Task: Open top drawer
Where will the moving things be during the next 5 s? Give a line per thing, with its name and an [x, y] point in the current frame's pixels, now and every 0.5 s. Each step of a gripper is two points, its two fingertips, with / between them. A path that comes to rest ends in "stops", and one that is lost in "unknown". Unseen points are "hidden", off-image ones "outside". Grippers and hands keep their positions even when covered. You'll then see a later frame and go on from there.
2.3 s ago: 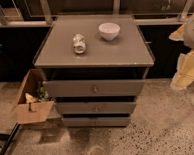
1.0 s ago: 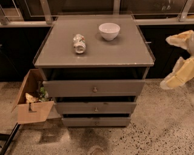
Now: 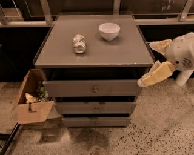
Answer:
robot gripper: [149, 45]/[138, 84] [143, 49]/[133, 84] [140, 52]/[131, 81] [137, 59]/[131, 78] [134, 66]/[131, 75] [130, 71]/[130, 73] [128, 74]/[127, 77] [127, 77]/[126, 79] [128, 78]/[127, 80] [130, 79]/[129, 81] [127, 76]/[126, 78]

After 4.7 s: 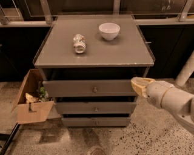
robot gripper: [132, 78]/[131, 81] [125, 75]/[123, 77] [119, 73]/[118, 75] [116, 72]/[115, 74] [116, 73]/[114, 75] [116, 75]/[114, 77] [116, 76]/[114, 78] [116, 74]/[115, 76] [117, 72]/[115, 74] stops

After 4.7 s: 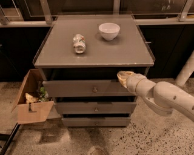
robot gripper: [119, 72]/[117, 74] [118, 72]/[117, 74] [118, 72]/[116, 74] [118, 72]/[116, 74] [118, 71]/[117, 73] [119, 71]/[118, 73] [119, 71]/[117, 74] [117, 72]/[116, 74] [116, 73]/[115, 75] [115, 75]/[114, 76] [116, 76]/[115, 78]

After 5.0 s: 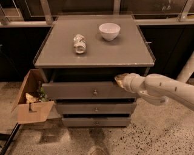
gray top drawer: [94, 86] [94, 86] [94, 86] [94, 86] [94, 86] [94, 87] [94, 89] [94, 91] [94, 92] [94, 93] [94, 94]
robot gripper: [116, 76]/[115, 78] [118, 77]/[117, 79] [117, 77]/[116, 79] [115, 76]/[114, 78] [114, 76]/[113, 78] [114, 77]/[113, 79] [115, 80]/[114, 81] [117, 83]/[116, 84] [117, 85]/[116, 87] [116, 86]/[115, 88] [115, 88]/[114, 90]

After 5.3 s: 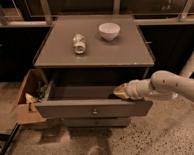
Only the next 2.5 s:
gray top drawer: [94, 95] [94, 97] [94, 99] [94, 100] [94, 101] [94, 103]
robot gripper: [114, 90]/[113, 92] [114, 92]/[113, 94] [114, 94]/[113, 96] [116, 94]/[114, 100] [121, 88]/[114, 105] [125, 83]/[114, 110]

